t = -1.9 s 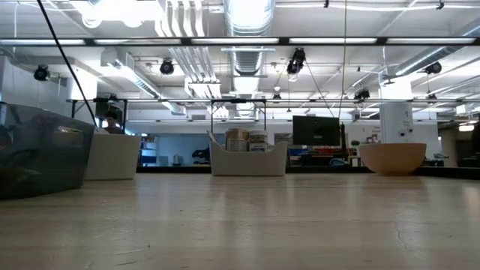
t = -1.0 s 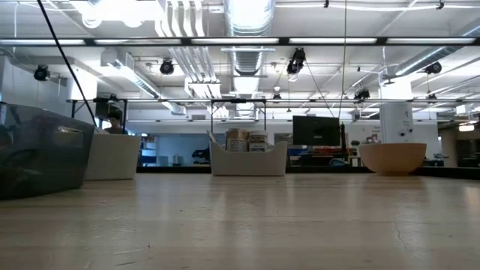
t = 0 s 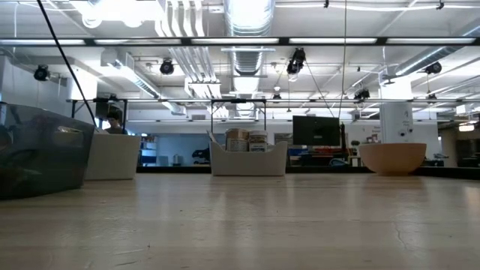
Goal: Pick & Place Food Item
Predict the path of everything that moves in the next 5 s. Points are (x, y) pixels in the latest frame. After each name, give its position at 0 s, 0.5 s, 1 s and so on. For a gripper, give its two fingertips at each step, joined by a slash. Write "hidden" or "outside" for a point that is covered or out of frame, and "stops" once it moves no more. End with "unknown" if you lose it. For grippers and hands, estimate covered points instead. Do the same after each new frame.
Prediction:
gray spoon: hidden hidden hidden hidden hidden hidden hidden (145, 4) (133, 26) (76, 58) (31, 70)
robot's left gripper: outside outside outside outside outside outside outside outside (130, 26)/(130, 26) (83, 42)/(83, 42) (28, 53)/(28, 53)
robot's right gripper: outside outside outside outside outside outside/(265, 0) stops

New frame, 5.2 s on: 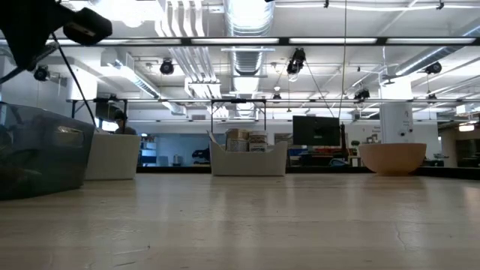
gray spoon: (15, 72) (2, 104) hidden hidden hidden hidden hidden hidden hidden hidden hidden
robot's left gripper: (26, 66)/(26, 66) (10, 100)/(10, 100) (2, 137)/(2, 137) outside outside outside outside/(12, 155) outside/(59, 135) (49, 111)/(68, 110) (114, 81)/(114, 81) (148, 53)/(148, 52)

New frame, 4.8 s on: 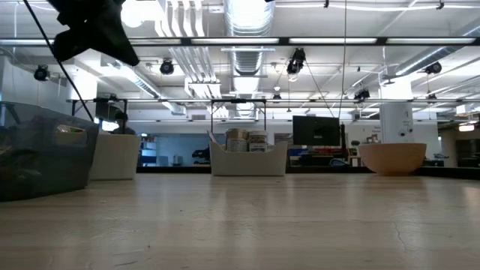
robot's left gripper: (137, 64)/(137, 63) (163, 33)/(163, 33) outside outside (96, 6)/(96, 6) (97, 29)/(96, 29) (103, 46)/(103, 46) (107, 67)/(107, 67) (105, 84)/(105, 84) stops
robot's right gripper: outside outside outside outside outside outside outside/(391, 10) (420, 26)/(402, 38) (418, 31)/(400, 41) stops

